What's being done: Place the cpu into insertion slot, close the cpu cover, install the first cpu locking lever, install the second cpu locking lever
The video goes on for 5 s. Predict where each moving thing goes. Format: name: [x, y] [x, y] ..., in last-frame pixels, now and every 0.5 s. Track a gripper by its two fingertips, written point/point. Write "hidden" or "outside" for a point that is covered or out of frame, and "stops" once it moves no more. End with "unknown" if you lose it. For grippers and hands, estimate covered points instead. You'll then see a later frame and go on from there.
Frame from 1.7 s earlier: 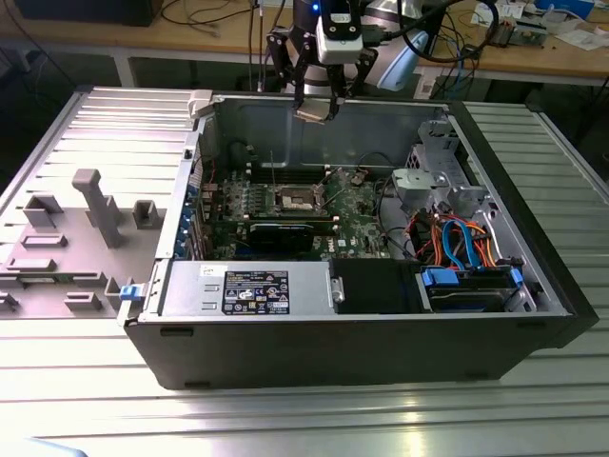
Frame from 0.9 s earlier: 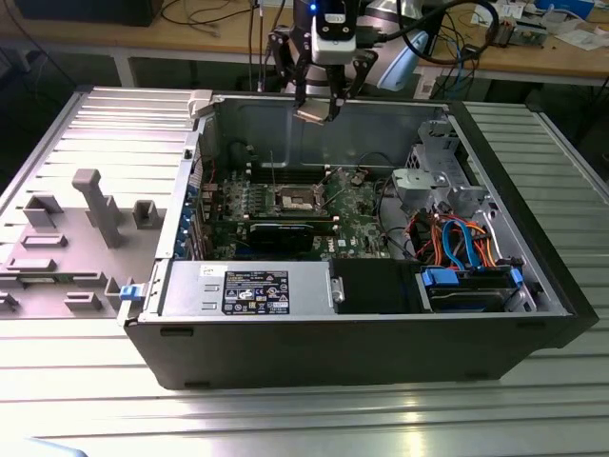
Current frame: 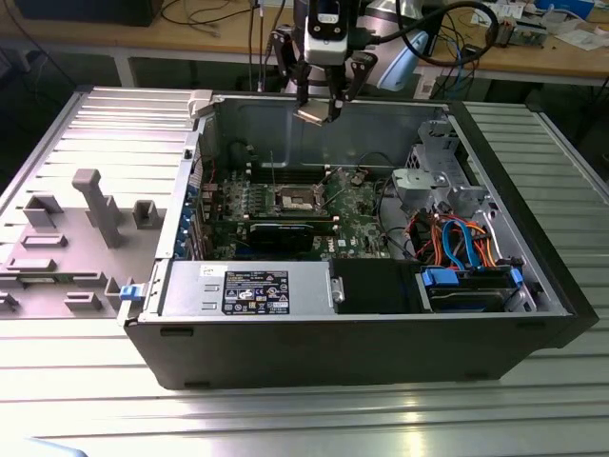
silver square CPU chip: [313, 112] [313, 114] [313, 115] [313, 116] [313, 119] [313, 123] [312, 127] [312, 127] [312, 128] [311, 131] [310, 135]
gripper: [330, 119]/[304, 108] [330, 121]/[305, 108] [330, 121]/[306, 108] [330, 123]/[306, 110] [329, 127]/[307, 113] [327, 132]/[306, 117] [325, 136]/[304, 121] [325, 136]/[304, 121] [325, 137]/[305, 122] [323, 141]/[305, 125] [321, 145]/[306, 128]

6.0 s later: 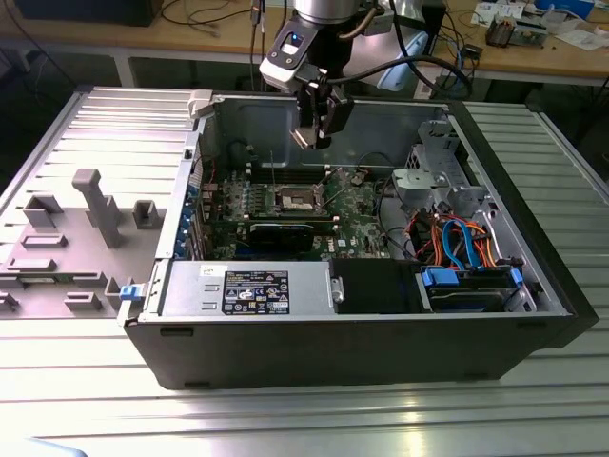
silver square CPU chip: [309, 137] [309, 137] [309, 139] [308, 143] [308, 143] [308, 143] [308, 144] [308, 145] [308, 145] stops
gripper: [319, 147]/[306, 130] [320, 147]/[306, 130] [319, 148]/[306, 131] [317, 154]/[307, 136] [317, 154]/[307, 136] [317, 155]/[307, 136] [316, 155]/[308, 137] [316, 156]/[309, 138] [316, 156]/[309, 138] [315, 159]/[309, 140] [315, 162]/[310, 143]

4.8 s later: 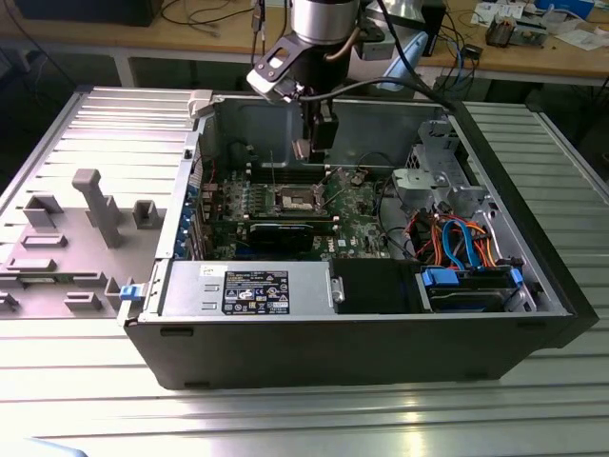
silver square CPU chip: [308, 149] [308, 152] [308, 155] [307, 156] [307, 156] [307, 159] [306, 163] [306, 166] [306, 168] stops
gripper: [315, 161]/[309, 142] [314, 163]/[310, 145] [312, 168]/[309, 149] [311, 169]/[309, 150] [311, 169]/[309, 150] [311, 171]/[309, 152] [309, 176]/[307, 157] [309, 181]/[306, 162] [308, 183]/[306, 165] stops

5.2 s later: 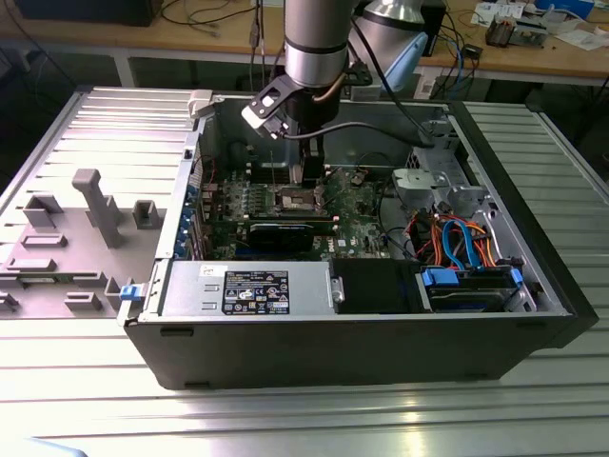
silver square CPU chip: [304, 173] [304, 176] [304, 177] [304, 178] [304, 178] [302, 181] [301, 184] [300, 188] stops
gripper: [308, 187]/[306, 168] [307, 190]/[305, 171] [307, 191]/[305, 172] [307, 191]/[305, 172] [307, 191]/[305, 173] [305, 194]/[303, 175] [303, 197]/[302, 178] [303, 200]/[301, 181] stops

